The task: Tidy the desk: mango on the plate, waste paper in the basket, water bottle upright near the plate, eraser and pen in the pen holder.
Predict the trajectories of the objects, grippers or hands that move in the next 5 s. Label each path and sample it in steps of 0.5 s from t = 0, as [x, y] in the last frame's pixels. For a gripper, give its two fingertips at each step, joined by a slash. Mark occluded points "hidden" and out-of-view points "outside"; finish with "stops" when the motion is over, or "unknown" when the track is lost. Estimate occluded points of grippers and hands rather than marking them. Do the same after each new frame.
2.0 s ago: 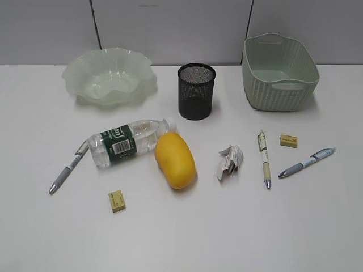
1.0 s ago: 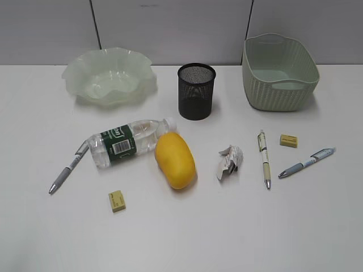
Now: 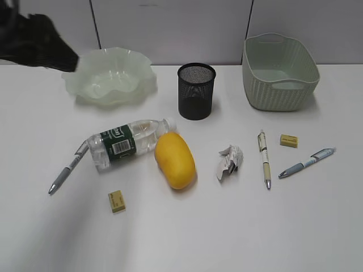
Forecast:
yellow mango: [175, 160] [175, 160] [175, 160] [175, 160] [175, 160] [177, 155] [179, 151] [144, 92] [95, 46] [91, 54] [109, 68]
robot's left gripper: [41, 59]/[75, 64] [146, 119]/[178, 126] [152, 162]/[188, 164] [157, 169]/[195, 161] [164, 175]/[199, 165] [170, 173]/[198, 164] [167, 170]/[198, 160] [141, 106]/[171, 92] [71, 41]/[95, 25] [82, 59]/[102, 46] [103, 76]/[123, 64]

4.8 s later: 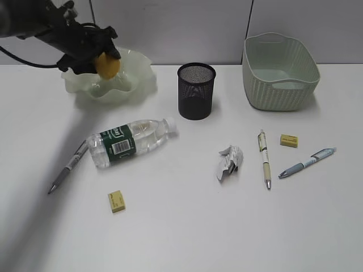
yellow mango: [106, 64] [114, 73] stops
robot's left gripper: [98, 69]/[117, 56] [100, 77]/[122, 65] [86, 65]/[109, 57] [49, 46]/[78, 42] outside/[28, 40] outside outside stops

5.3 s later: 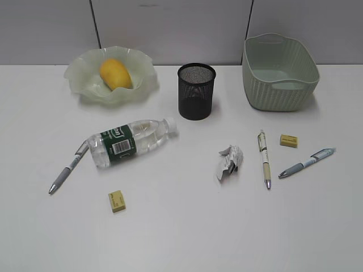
crumpled white paper: [230, 162] [230, 162] [230, 162] [230, 162] [230, 162] [231, 151] [232, 140] [233, 128] [268, 51] [308, 18] [294, 41]
robot's right gripper: outside outside [335, 120]/outside [258, 127]/[292, 132] [230, 136]/[259, 143] [221, 149]/[246, 155] [226, 160]/[238, 162] [230, 136]/[234, 137] [266, 50]/[271, 49] [308, 17]/[313, 17] [284, 46]/[289, 46]

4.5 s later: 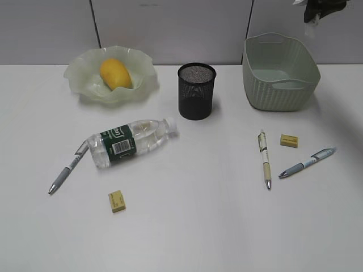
crumpled white paper: [310, 16] [293, 42] [277, 67] [268, 81] stops
robot's right gripper: [307, 18]/[312, 18] [284, 48]/[288, 48] [266, 56]/[293, 56] [277, 58]/[305, 58] [282, 1]/[313, 5] outside outside outside outside stops

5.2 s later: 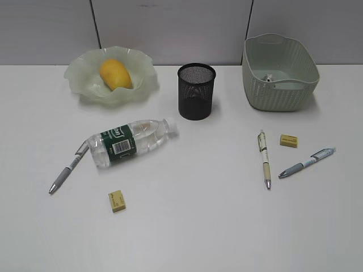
clear water bottle with green label: [130, 142] [130, 142] [130, 142] [130, 142] [130, 142] [130, 142] [130, 142] [130, 142] [128, 143] [126, 144] [126, 108]
robot's left gripper: outside outside outside outside/[9, 102] [58, 80]/[87, 94] [113, 96]/[136, 112] [121, 109]/[139, 127] [124, 125]/[139, 146] [131, 130]/[144, 151] [133, 135]/[143, 152] [131, 107]/[144, 124]

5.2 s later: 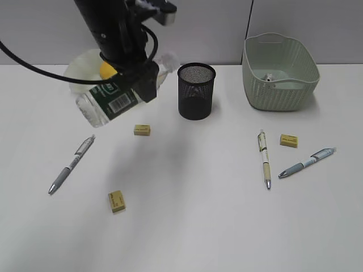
clear water bottle with green label: [126, 91] [54, 36] [5, 52] [7, 64] [19, 74] [51, 80] [59, 90] [60, 93] [59, 94] stops
robot's left gripper: [132, 78]/[148, 94] [59, 22]/[83, 28] outside/[20, 39] outside/[2, 30] [7, 58]/[36, 55] [45, 81]/[72, 82] [51, 84]/[76, 84] [45, 85]/[78, 86] [31, 106]/[67, 109] [16, 99]/[53, 103] outside/[34, 131]

